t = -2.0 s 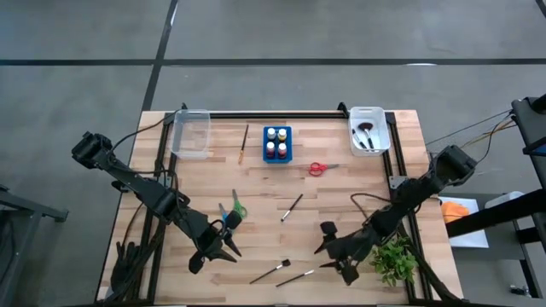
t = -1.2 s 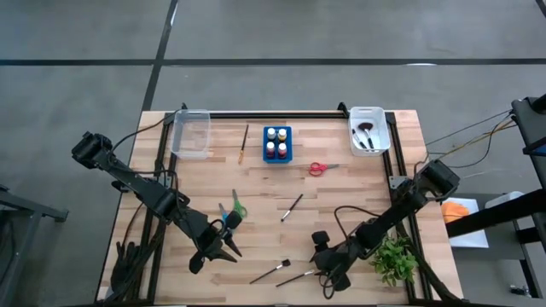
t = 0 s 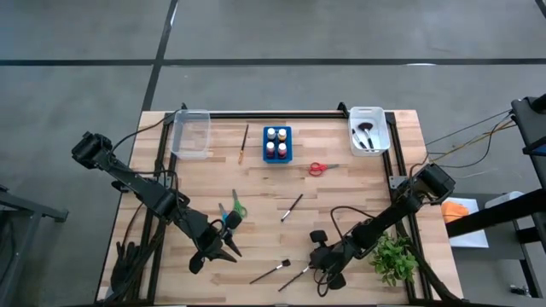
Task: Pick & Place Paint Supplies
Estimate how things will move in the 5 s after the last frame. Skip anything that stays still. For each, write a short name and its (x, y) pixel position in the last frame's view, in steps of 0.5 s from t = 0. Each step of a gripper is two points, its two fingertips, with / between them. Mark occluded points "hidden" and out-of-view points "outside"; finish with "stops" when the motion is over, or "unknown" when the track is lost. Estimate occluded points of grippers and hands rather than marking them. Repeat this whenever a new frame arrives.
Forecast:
long thin black paintbrush: (295, 278) (294, 276) (293, 276) (291, 276) (287, 271) (285, 265) (282, 241) (288, 198) (304, 157) (324, 128) (346, 116)
robot's right gripper: (313, 271)/(312, 269) (312, 268)/(312, 267) (311, 270)/(311, 269) (307, 269)/(307, 269) (305, 265)/(305, 265) (303, 256)/(303, 255) (300, 235)/(300, 235) (306, 196)/(306, 196) (320, 164)/(320, 164) (336, 139)/(336, 139) (354, 128)/(354, 128)

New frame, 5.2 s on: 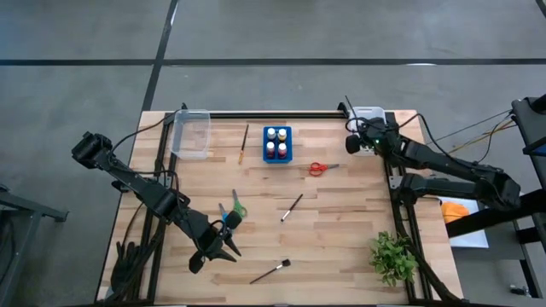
long thin black paintbrush: (354, 114) (363, 120) (367, 127) (367, 131) (367, 130) (367, 130) (367, 130) (368, 127) hidden hidden hidden
robot's right gripper: (360, 128)/(360, 128) (373, 133)/(374, 133) (372, 140)/(373, 140) (373, 141)/(373, 141) (372, 139)/(372, 139) (372, 139)/(372, 139) (372, 139)/(372, 139) (373, 138)/(373, 138) (371, 140)/(376, 139) stops

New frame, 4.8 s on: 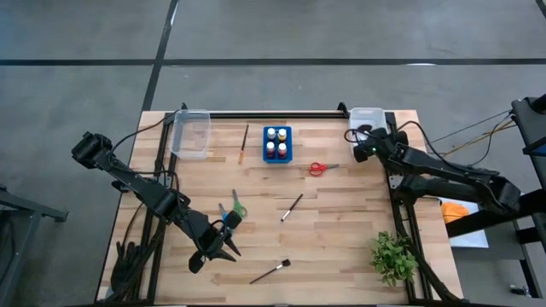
robot's right gripper: (368, 139)/(377, 136) (357, 144)/(365, 140) (330, 176)/(332, 167) (325, 205)/(321, 196) (309, 215)/(305, 205) (290, 229)/(285, 220) (283, 231)/(278, 222) stops

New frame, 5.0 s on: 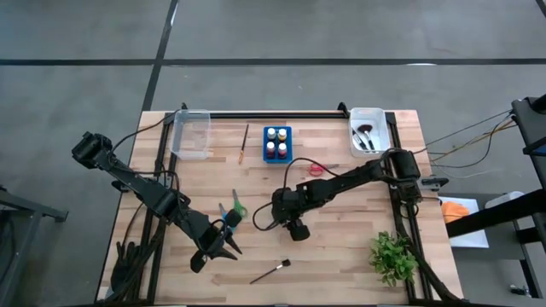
robot's right gripper: (283, 227)/(280, 219) (283, 228)/(280, 219) (283, 228)/(280, 219) (282, 225)/(280, 216) (283, 225)/(280, 216) (282, 223)/(281, 219) (281, 221)/(281, 221) (281, 221)/(281, 221) (280, 221)/(280, 221) (281, 213)/(281, 213) (294, 198)/(294, 198)

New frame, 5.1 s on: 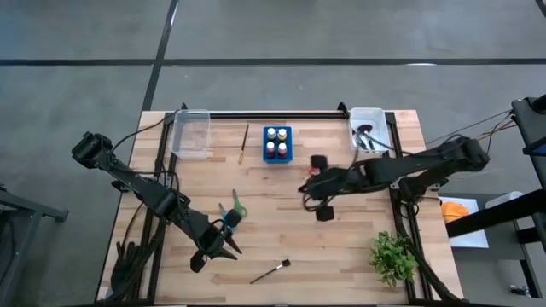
short black paintbrush with silver ferrule: (305, 182) (332, 161) (347, 150) (353, 143) (357, 139) hidden (360, 135) (360, 134) (360, 136) stops
robot's right gripper: (300, 191)/(299, 191) (325, 169)/(325, 169) (337, 152)/(337, 152) (343, 143)/(343, 143) (347, 136)/(347, 136) (352, 124)/(353, 124) (358, 113)/(359, 113) (363, 108)/(363, 108) (364, 108)/(364, 108) (362, 113)/(362, 113) (361, 116)/(361, 116)

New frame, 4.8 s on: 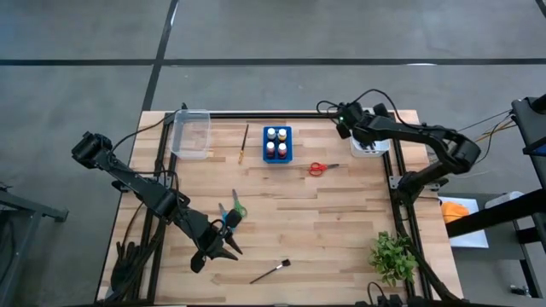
robot's right gripper: (361, 115)/(362, 115) (360, 118)/(360, 118) (358, 121)/(359, 121) (358, 121)/(358, 121) (354, 123)/(358, 120) (353, 123)/(360, 119) (350, 121)/(357, 117) (333, 128)/(339, 122) (316, 169)/(317, 162) (312, 219)/(308, 210) (302, 240)/(297, 232)

